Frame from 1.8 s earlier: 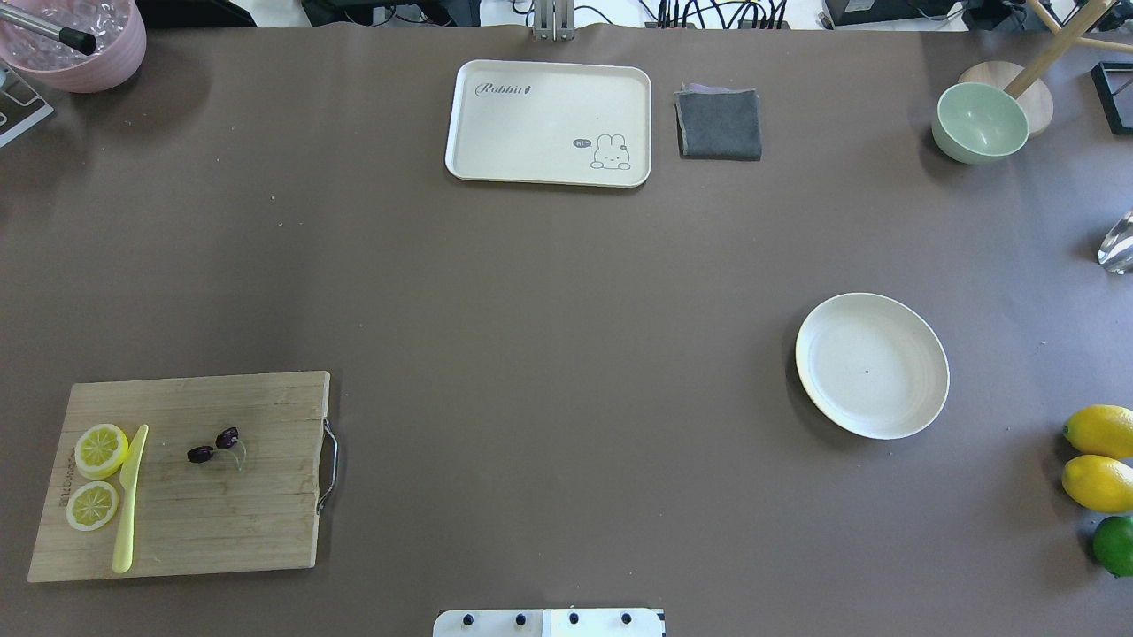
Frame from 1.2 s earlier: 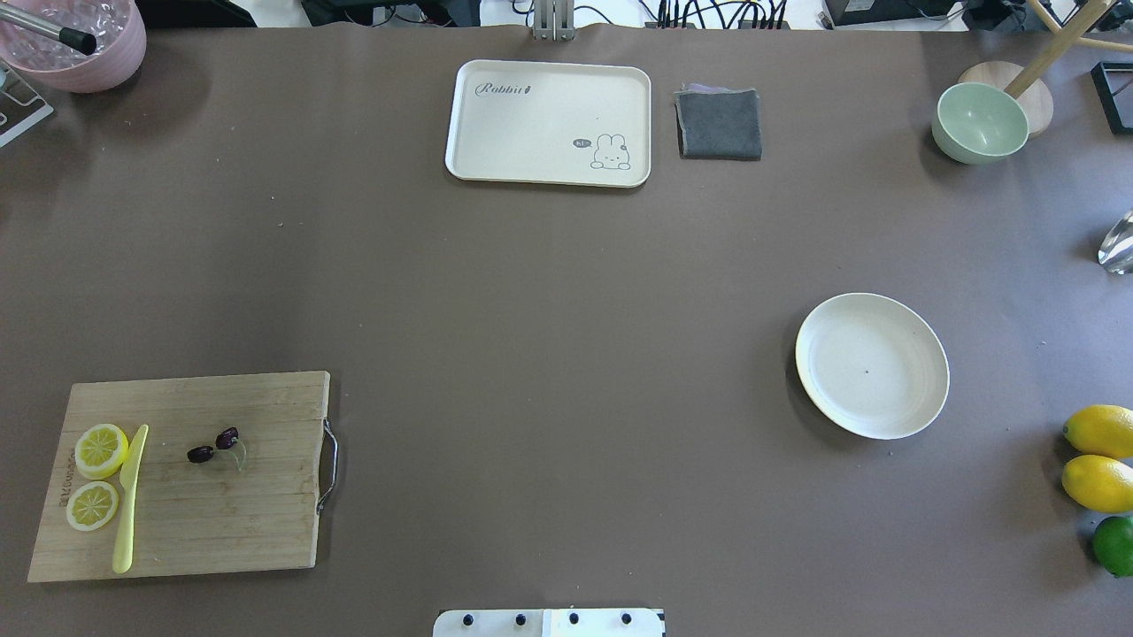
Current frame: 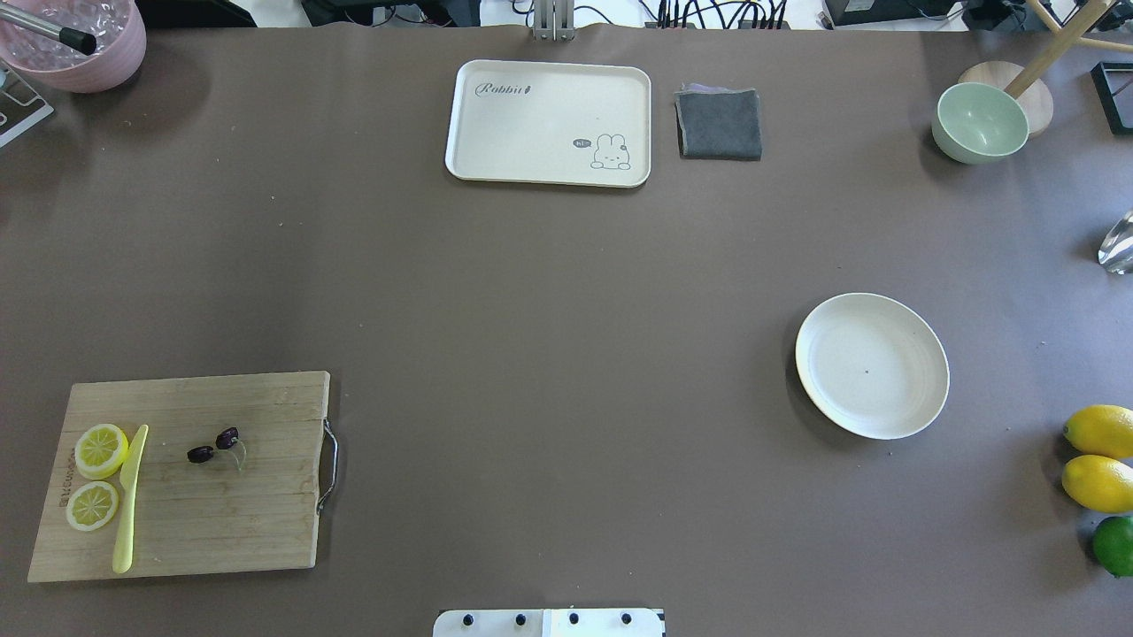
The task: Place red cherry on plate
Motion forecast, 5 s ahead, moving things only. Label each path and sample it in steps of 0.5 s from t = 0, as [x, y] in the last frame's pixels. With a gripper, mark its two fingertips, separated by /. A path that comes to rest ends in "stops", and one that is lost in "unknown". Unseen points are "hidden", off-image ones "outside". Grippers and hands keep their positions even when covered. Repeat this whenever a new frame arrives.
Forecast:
round white plate: [871, 364] [871, 364] [871, 364] [871, 364] [871, 364] [871, 365] [873, 366] [875, 367] [875, 366] [834, 323] [691, 287]
robot's right gripper: outside outside outside [1131, 243]/outside [985, 277]/[1038, 257] [917, 330]/[967, 311] [911, 346]/[954, 330] [923, 343]/[930, 340] [925, 336]/[930, 334] [901, 294]/[903, 294] [750, 276]/[753, 276]

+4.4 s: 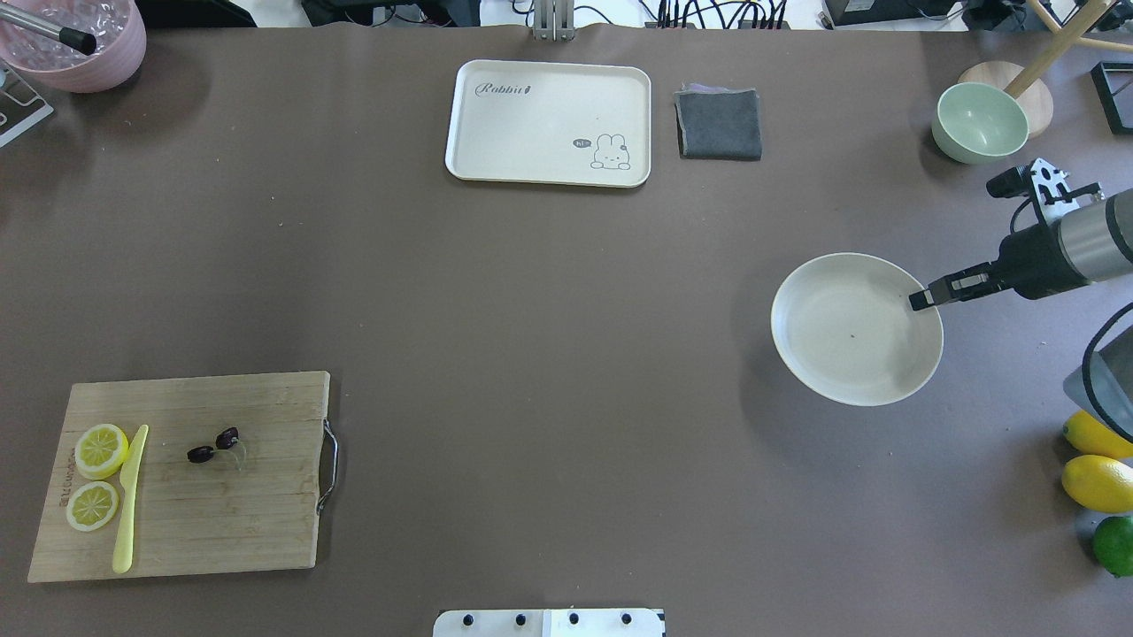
round white plate: [857, 329] [714, 289] [567, 312] [548, 328] [532, 342] stops
robot's left gripper: outside outside outside outside outside outside outside outside outside/[33, 282] [80, 340]/[125, 379] [175, 403]/[211, 451]
robot's right gripper: [912, 303]/[914, 303] [777, 270]/[780, 271] [634, 305]/[637, 306] [593, 328]/[597, 329] [600, 334]/[603, 334] [589, 334]/[620, 337] [611, 266]/[674, 275] [744, 165]/[808, 177] [889, 147]/[950, 153] [965, 157]/[1027, 163] [1000, 157]/[1064, 167]

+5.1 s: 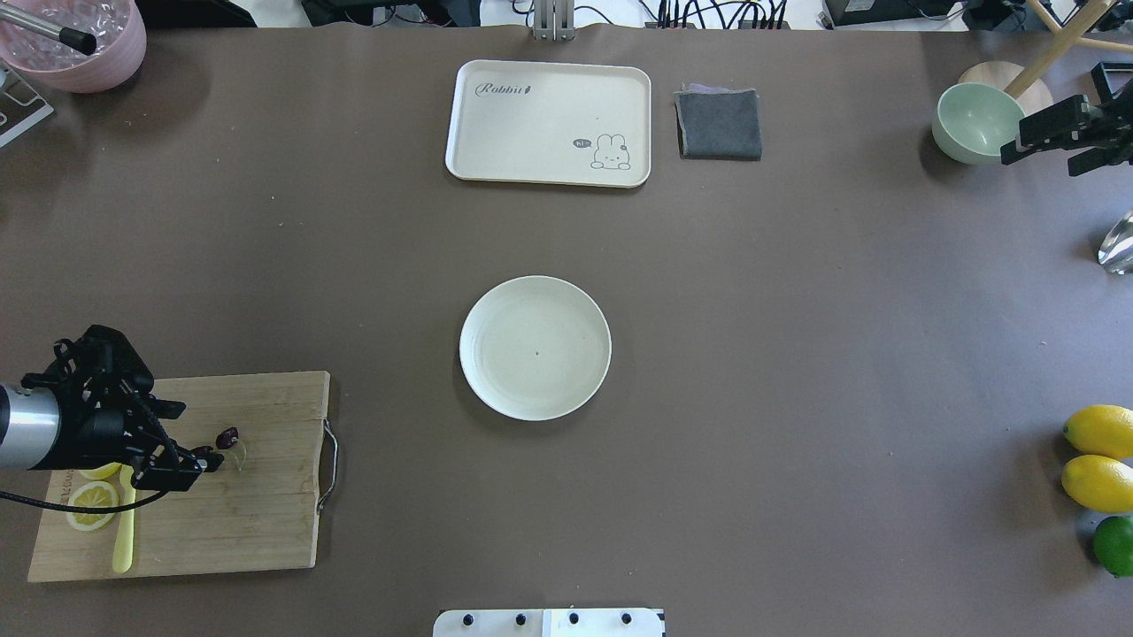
dark red cherry: [200, 455] [200, 455] [200, 455] [200, 455] [200, 454] [187, 446] [220, 395] [328, 323] [457, 316] [531, 367] [546, 375]
dark red cherry: [227, 437] [227, 437] [227, 437] [227, 437] [225, 436] [213, 429] [247, 378] [353, 310] [455, 293] [441, 275] [439, 273]
robot's left gripper: [184, 411]/[219, 460] [190, 421]/[224, 468] [189, 426]/[218, 469] [195, 434]/[216, 464] [200, 439]/[214, 459] [200, 455]/[203, 460] [197, 405]/[200, 409] [325, 305]/[329, 308] [482, 314]/[487, 317] [541, 360]/[547, 363] [540, 361]/[547, 364]

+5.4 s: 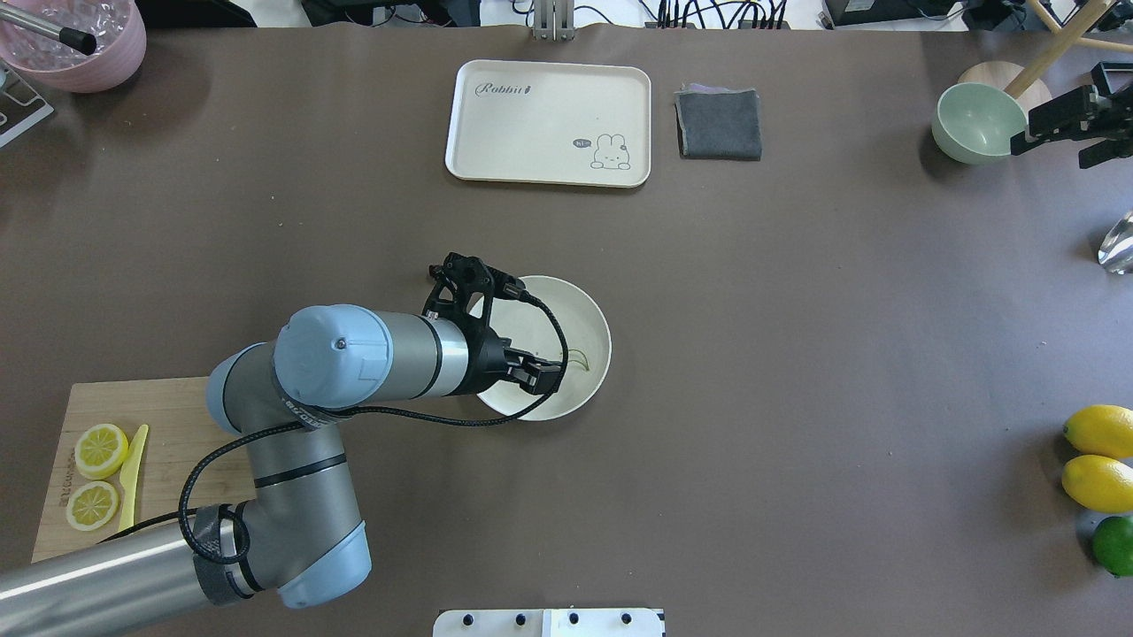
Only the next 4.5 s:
robot's left gripper: [514, 346]/[560, 368] [503, 333]/[560, 359] [421, 274]/[478, 298] [206, 164]/[263, 190] outside/[46, 151] outside outside outside outside outside
robot's right gripper: [1015, 148]/[1080, 160] [1016, 147]/[1080, 159] [1032, 159]/[1097, 167] [1107, 193]/outside outside outside outside outside stops

